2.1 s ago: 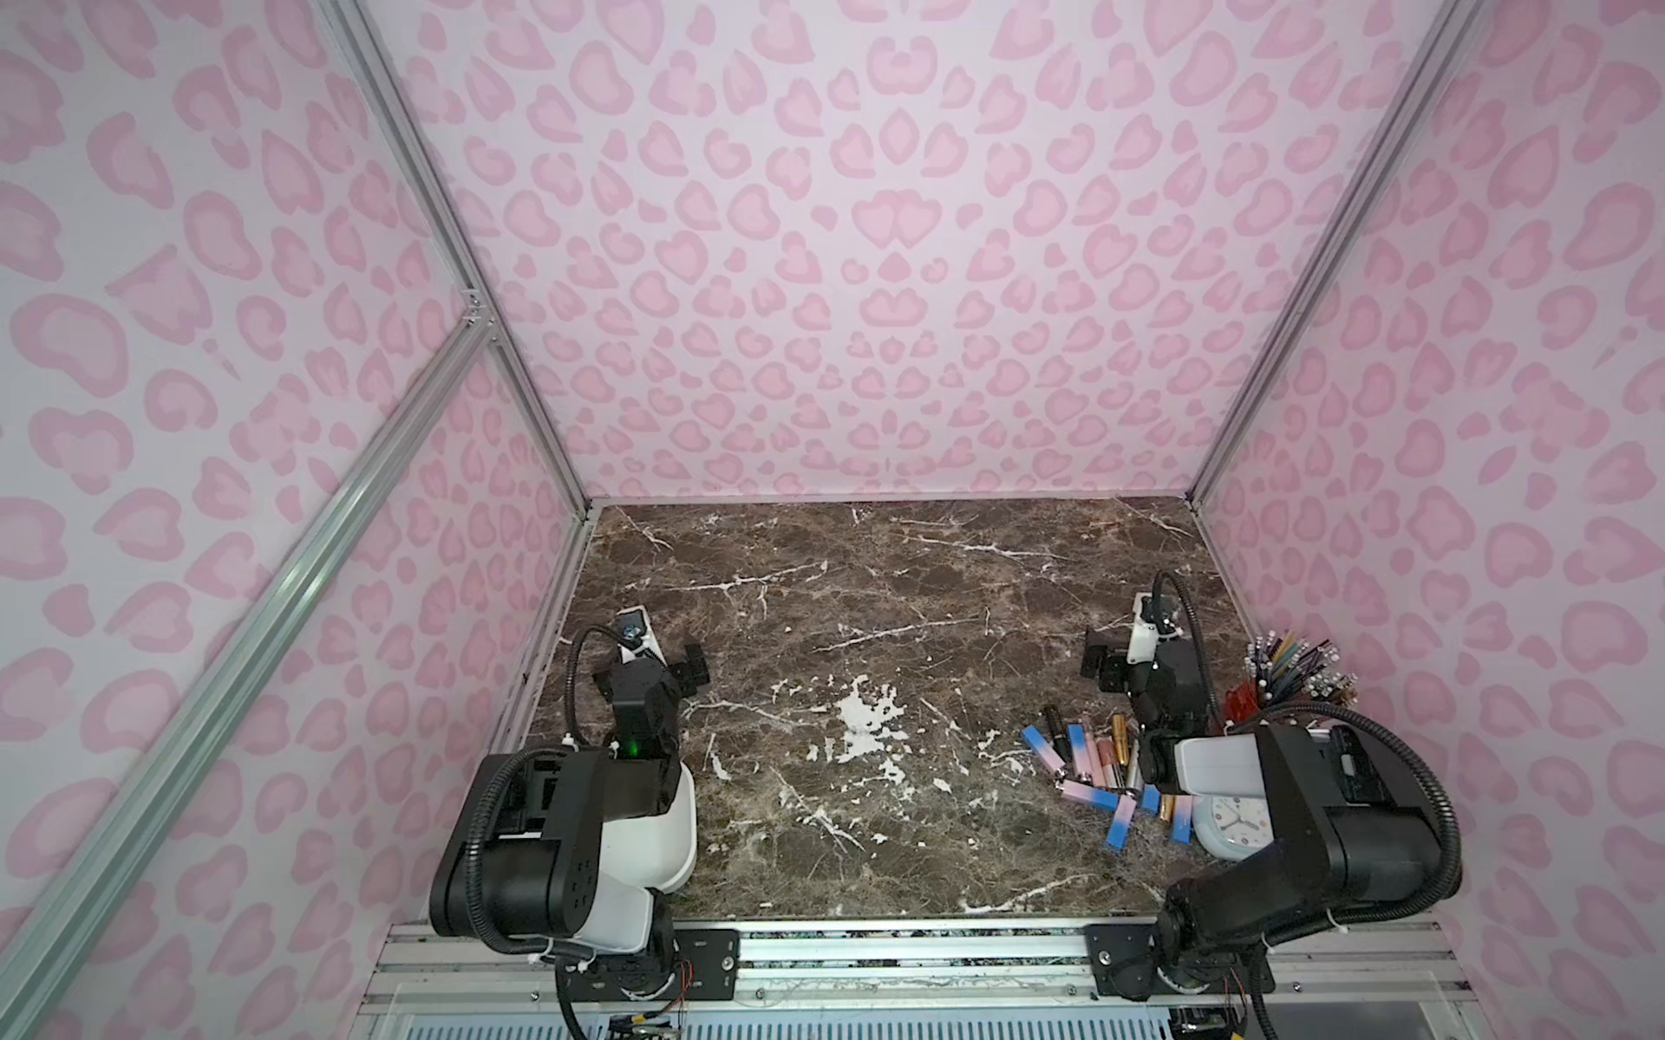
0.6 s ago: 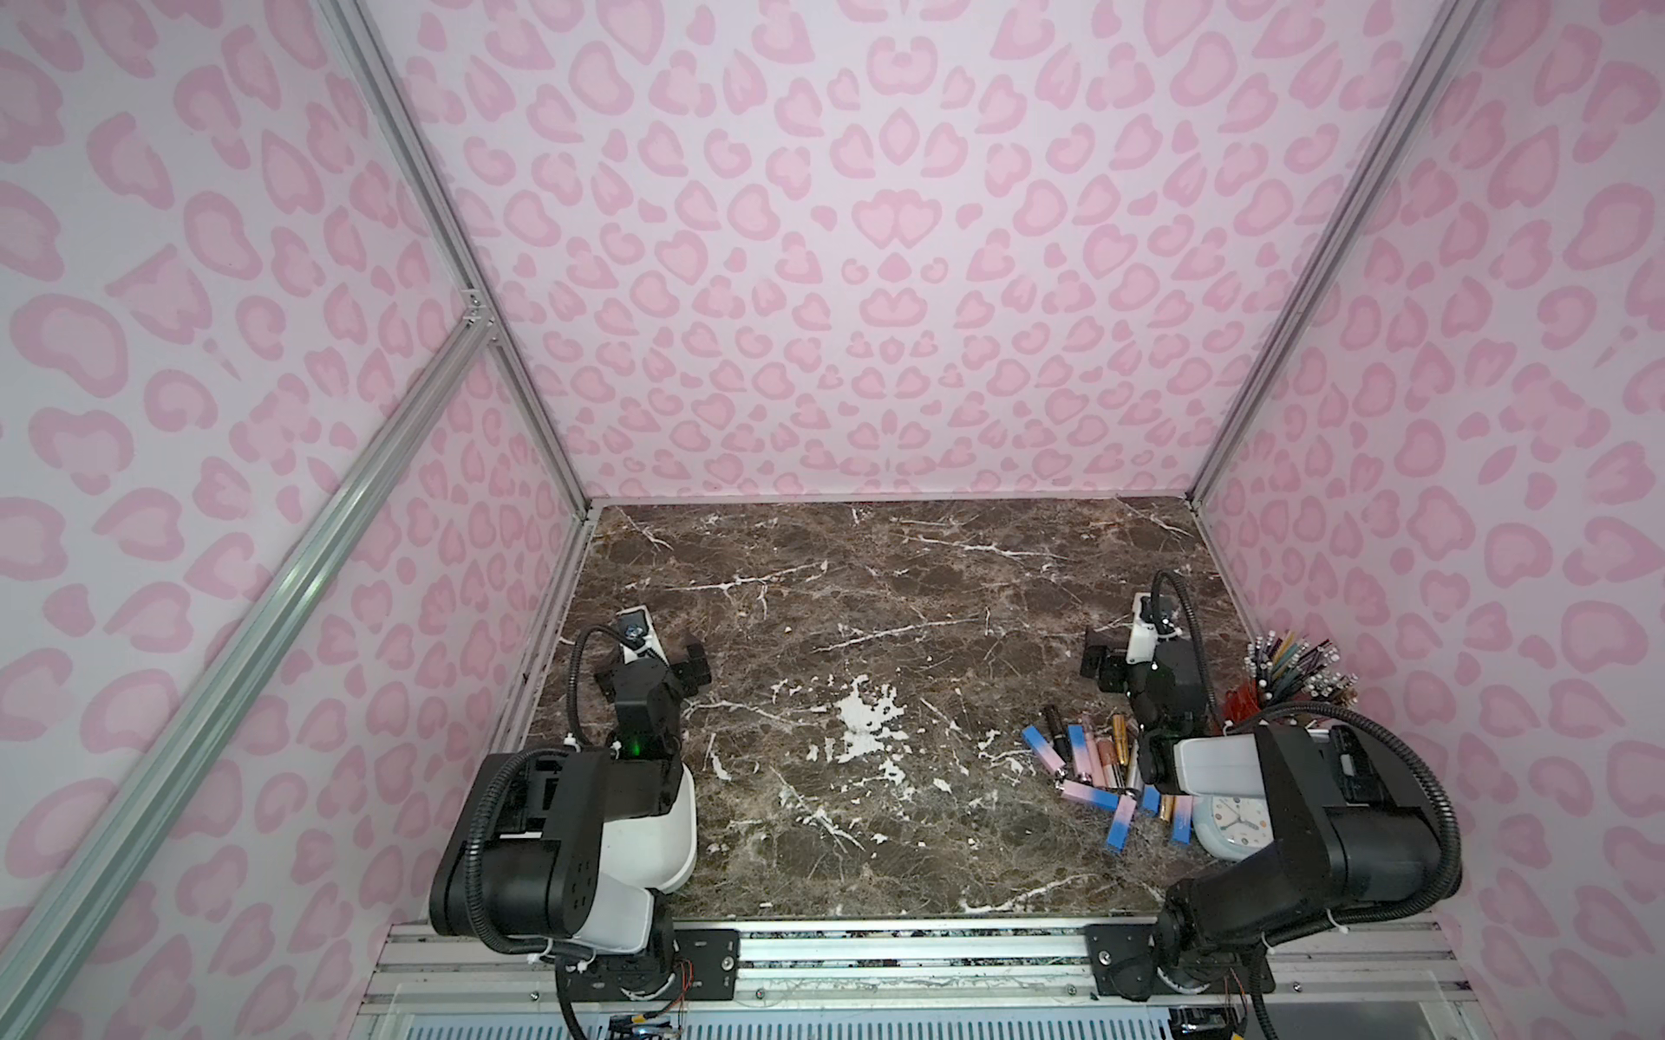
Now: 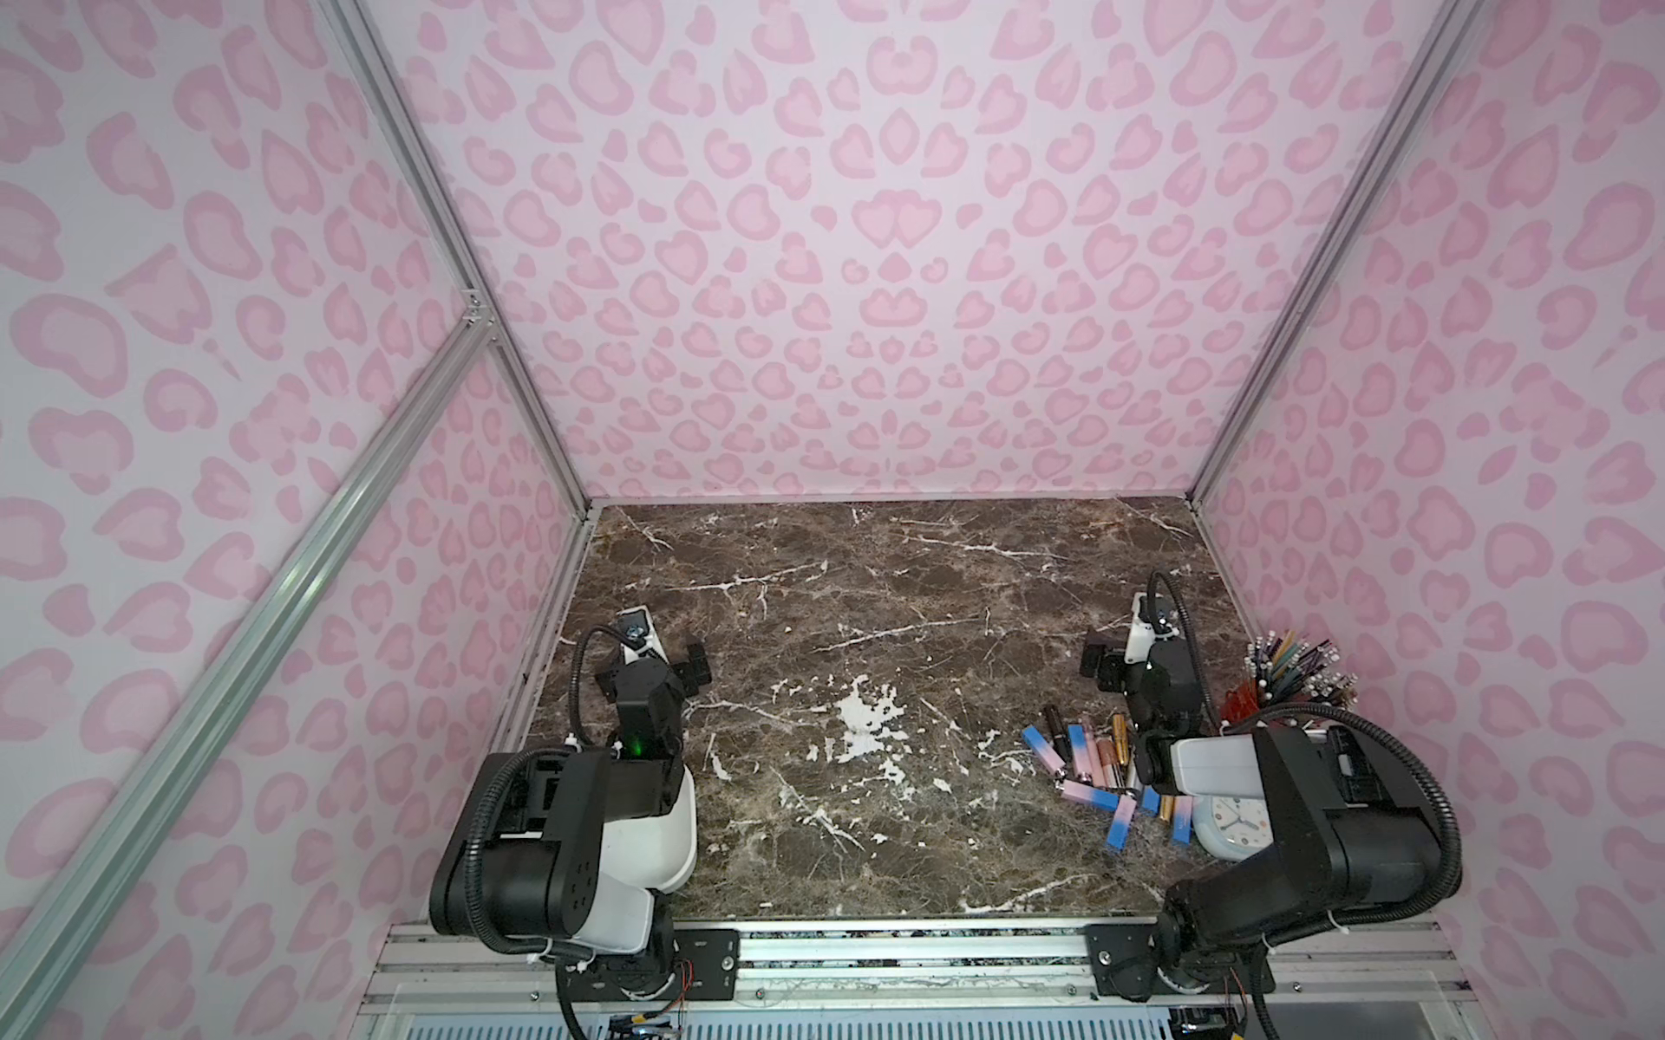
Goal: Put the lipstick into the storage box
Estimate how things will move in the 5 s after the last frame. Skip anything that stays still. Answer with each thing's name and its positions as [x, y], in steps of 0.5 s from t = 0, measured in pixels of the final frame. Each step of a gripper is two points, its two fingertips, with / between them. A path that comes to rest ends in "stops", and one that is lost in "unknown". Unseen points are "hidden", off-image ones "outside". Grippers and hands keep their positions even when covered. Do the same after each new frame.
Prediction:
robot's left gripper: [622, 648]/[687, 633] [621, 647]/[686, 632] [621, 646]/[686, 631] [621, 646]/[686, 631] [621, 646]/[686, 631] [620, 647]/[685, 631] [619, 647]/[684, 631] [657, 579]/[712, 565] [626, 750]/[686, 710] [648, 798]/[697, 762] [677, 801]/[703, 782]
robot's right gripper: [1091, 629]/[1157, 633] [1091, 629]/[1157, 633] [1091, 629]/[1157, 633] [1091, 629]/[1157, 633] [1091, 629]/[1157, 633] [1091, 629]/[1157, 633] [1092, 629]/[1157, 633] [1060, 553]/[1130, 551] [1045, 613]/[1112, 612] [1056, 636]/[1123, 639] [1050, 648]/[1114, 649]

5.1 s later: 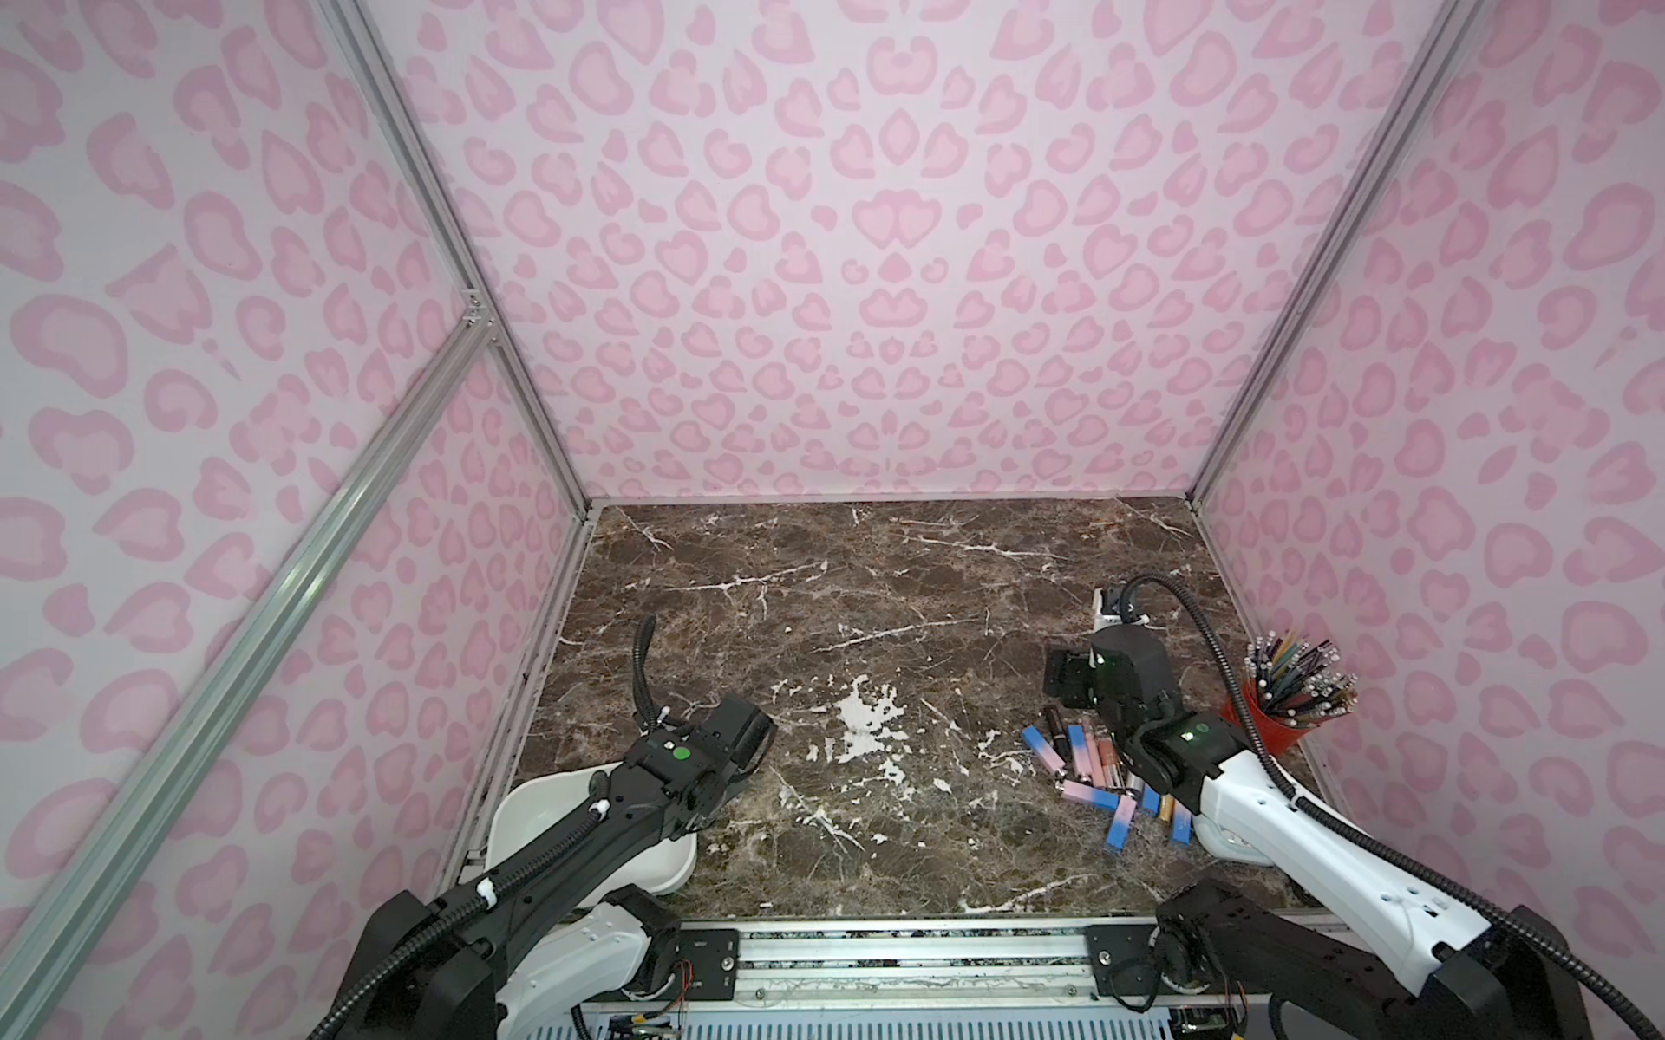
white storage box: [593, 832] [663, 797] [731, 765] [794, 737] [851, 711] [869, 699] stops
robot's left gripper: [681, 799]/[705, 782] [748, 746]/[752, 744] [828, 704]/[833, 703] [889, 692]/[893, 691] [938, 680]/[944, 678] [936, 667]/[980, 659] [811, 667]/[864, 657] [748, 681]/[813, 666] [743, 688]/[809, 673] stops
robot's right gripper: [1049, 648]/[1114, 650] [1058, 649]/[1123, 654] [1085, 647]/[1153, 656] [1083, 656]/[1150, 666] [1081, 662]/[1147, 672] [1075, 669]/[1134, 676] [1053, 685]/[1107, 686] [1031, 722]/[1086, 718] [1025, 745]/[1064, 740] [1018, 754]/[1053, 748] [1022, 755]/[1041, 752]

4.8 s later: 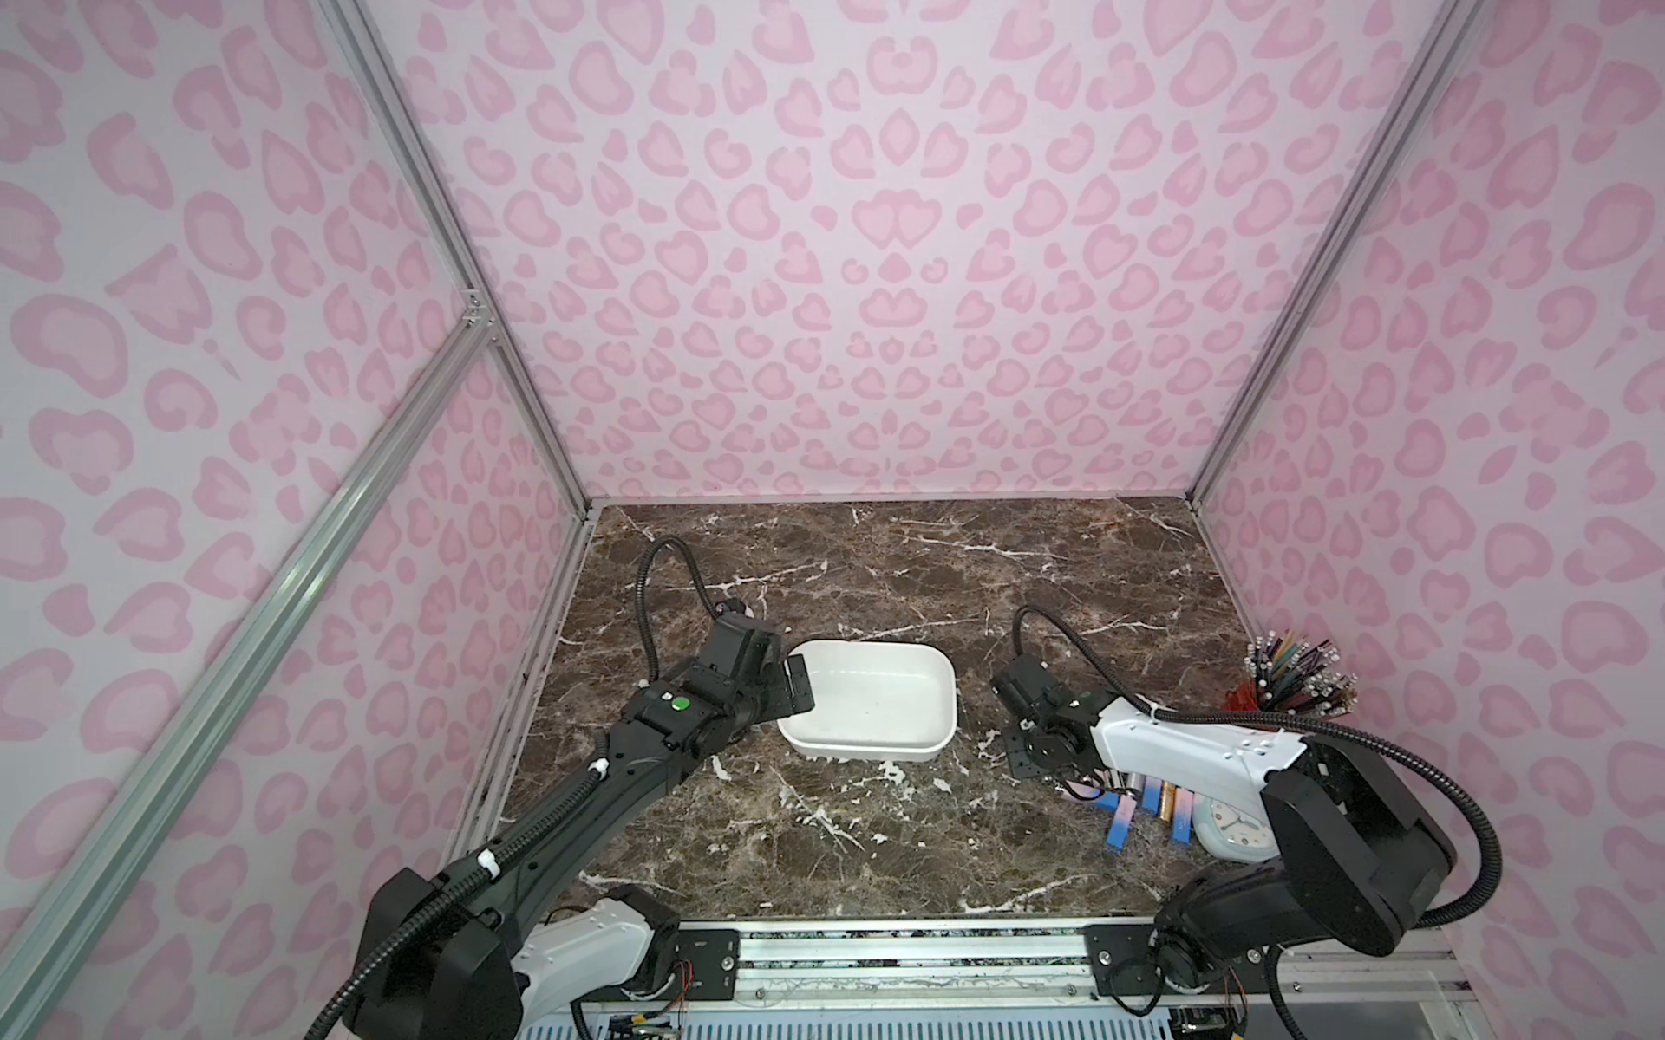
robot's left gripper: [740, 692]/[806, 677] [734, 697]/[800, 682] [733, 697]/[799, 681] [722, 699]/[789, 683] [688, 709]/[759, 689] [668, 718]/[741, 699] [727, 727]/[792, 718] [823, 714]/[882, 715] [857, 710]/[918, 714] stops
robot's right gripper: [1020, 756]/[1043, 751] [1020, 753]/[1035, 750] [1019, 727]/[1033, 725] [960, 685]/[974, 681] [871, 705]/[884, 699] [847, 717]/[872, 704] [927, 683]/[964, 670] [1054, 718]/[1089, 717] [1048, 721]/[1073, 721] [1037, 729]/[1058, 729] [1034, 730]/[1047, 730]

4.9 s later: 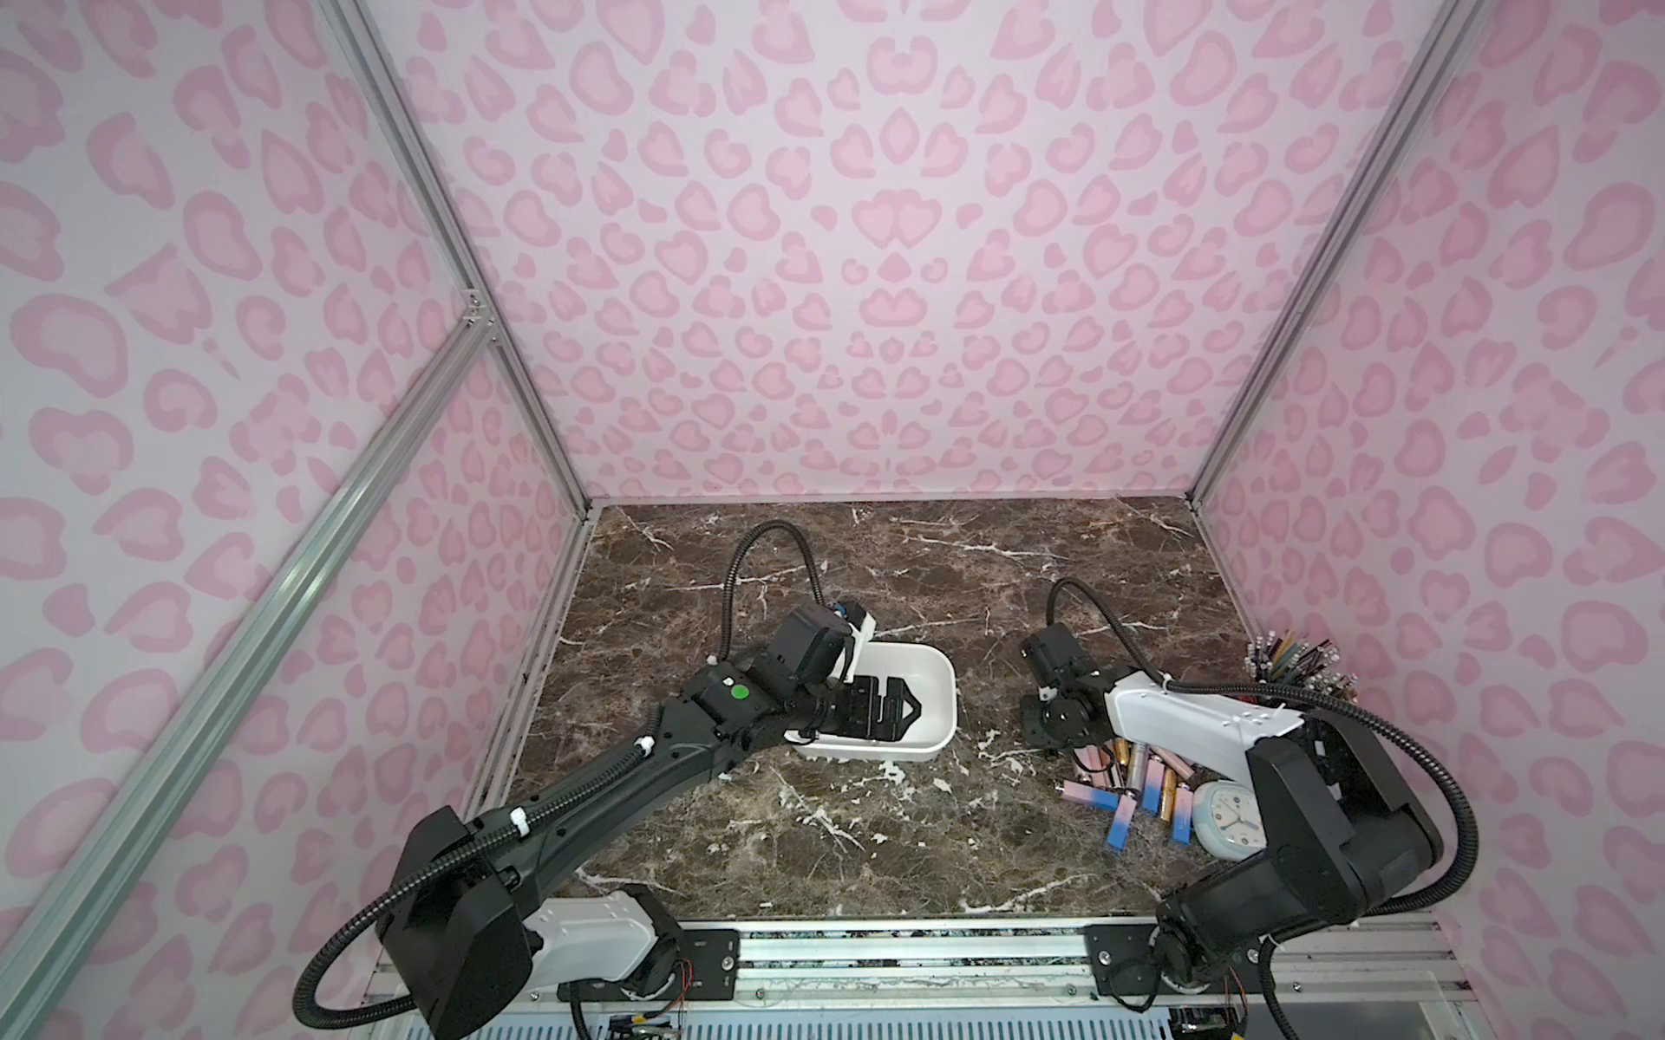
coral lipstick with silver cap: [1108, 762] [1108, 762] [1108, 762] hidden [1108, 762] [1108, 762] [1108, 762] [1108, 762] [1101, 762] [1083, 742] [1004, 680]
robot's left gripper: [858, 706]/[920, 712] [838, 698]/[901, 705] [785, 701]/[850, 705] [751, 720]/[817, 724] [751, 722]/[818, 725] [784, 712]/[848, 715] [802, 709]/[863, 712] [809, 710]/[869, 713] [808, 710]/[868, 712] stops
robot's right gripper: [1036, 731]/[1050, 731] [1020, 701]/[1033, 700] [939, 662]/[952, 658] [865, 692]/[878, 686] [899, 681]/[925, 671] [1064, 694]/[1092, 695] [1097, 712]/[1123, 718] [1097, 727]/[1121, 734] [1086, 746]/[1109, 752] [1078, 719]/[1094, 723] [999, 650]/[1015, 652]

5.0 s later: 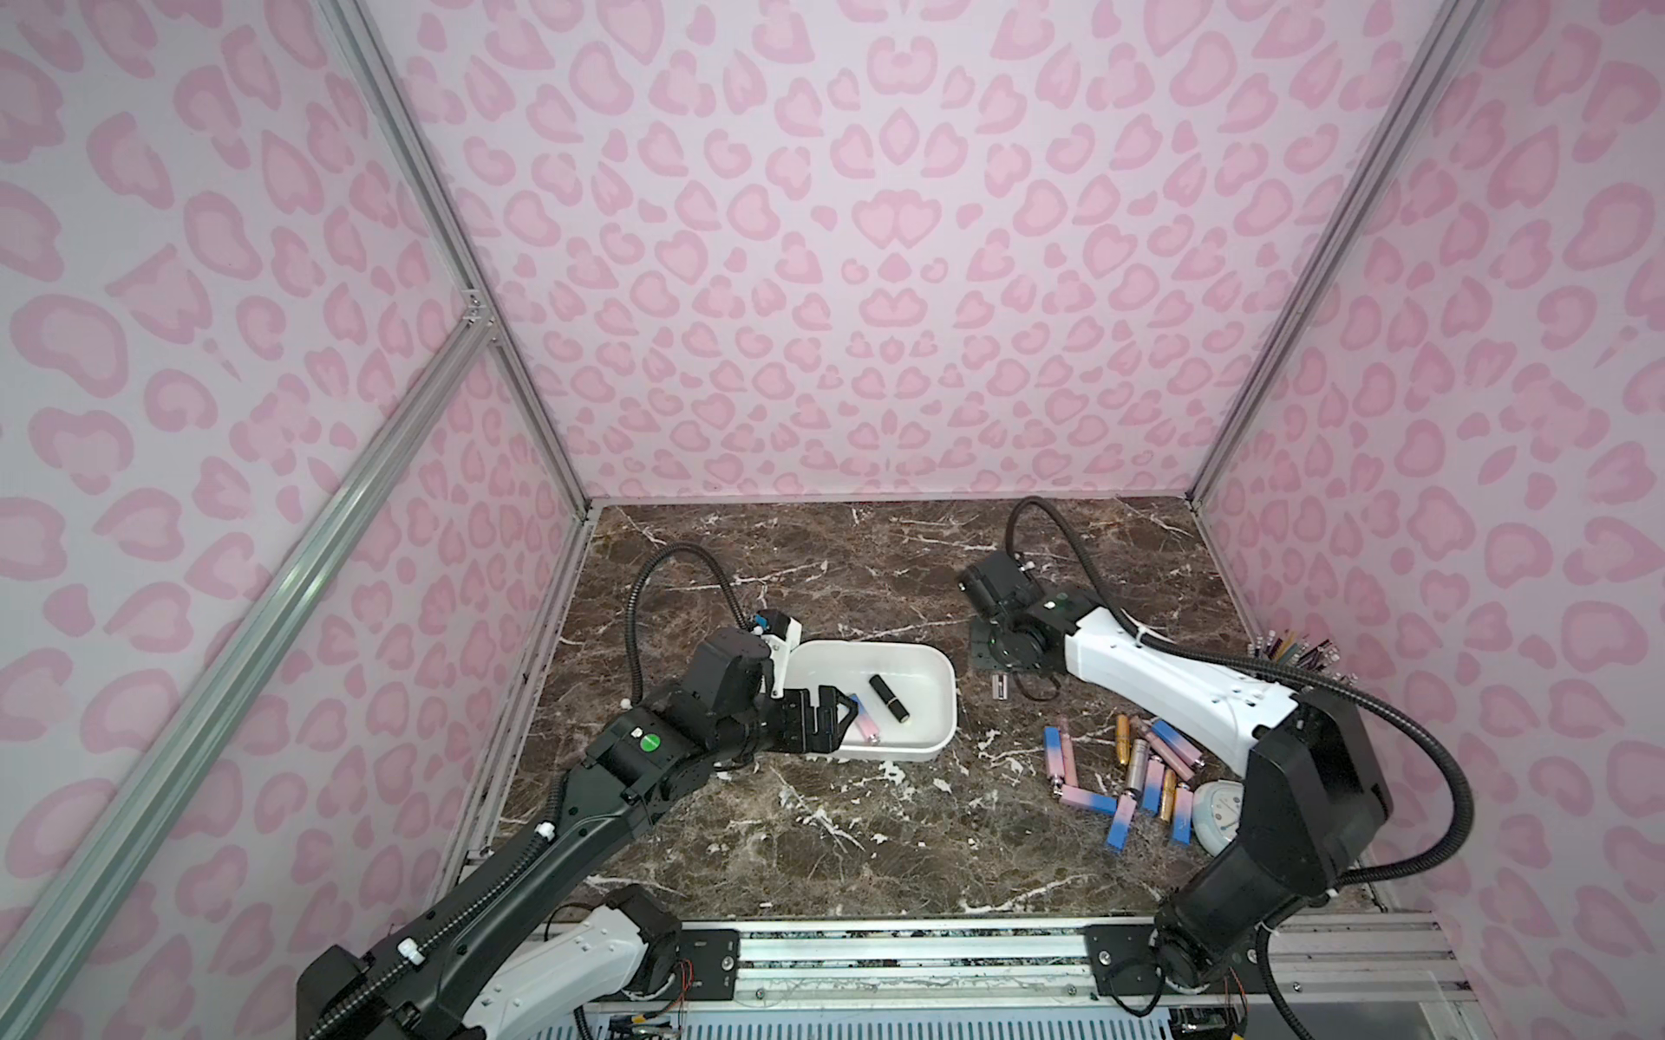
coral lipstick with silver cap: [999, 676] [900, 692] [908, 702] [908, 702] [908, 702] hidden hidden [908, 702] stops
robot's left gripper: [795, 706]/[856, 709] [771, 716]/[835, 719] [768, 718]/[832, 720] [788, 713]/[851, 716] [849, 710]/[912, 720] [908, 716]/[972, 731] [919, 704]/[983, 719] [895, 697]/[961, 713] [876, 697]/[942, 716] [860, 695]/[927, 711] [846, 700]/[912, 714]
robot's right gripper: [990, 648]/[1006, 649] [890, 663]/[904, 660] [885, 661]/[910, 657] [978, 672]/[1006, 670] [1055, 718]/[1083, 722] [1069, 741]/[1096, 746] [1071, 733]/[1098, 737] [1078, 733]/[1105, 738] [1078, 743]/[1105, 749] [1069, 747]/[1096, 752] [1060, 751]/[1082, 754]

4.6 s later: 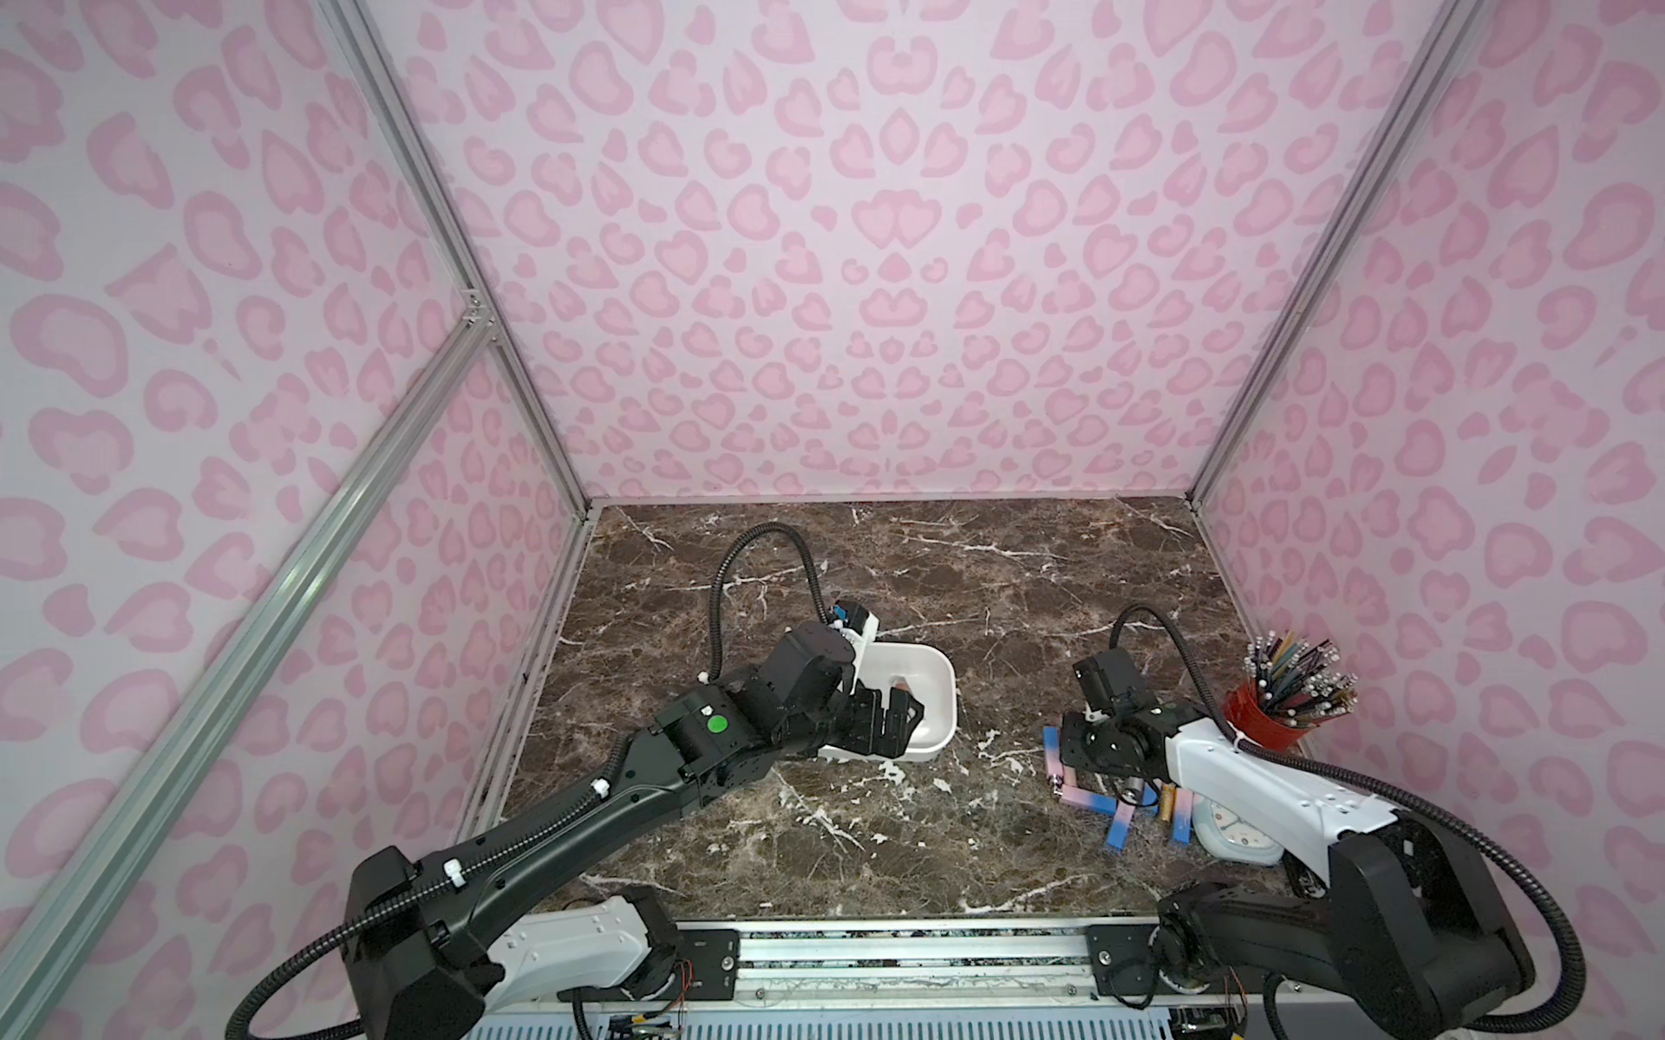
pink lipstick: [1069, 759] [1073, 759] [1076, 759] [1076, 755] [1068, 745] [1016, 712] [912, 681] [888, 705] stops
robot's left gripper: [856, 696]/[922, 712] [846, 700]/[910, 714] [841, 705]/[906, 720] [830, 712]/[895, 725] [827, 712]/[892, 725] [815, 710]/[881, 722] [788, 718]/[855, 728] [777, 720]/[845, 730] [796, 721]/[863, 733] [844, 716]/[908, 730] [862, 717]/[924, 733]
robot's right gripper: [1064, 747]/[1090, 752] [1062, 750]/[1079, 753] [1070, 735]/[1084, 737] [1069, 750]/[1085, 753] [1065, 741]/[1075, 743] [1013, 686]/[1024, 687] [907, 661]/[917, 659] [890, 689]/[900, 686] [936, 664]/[959, 660] [1078, 705]/[1106, 710] [1103, 716]/[1133, 725]

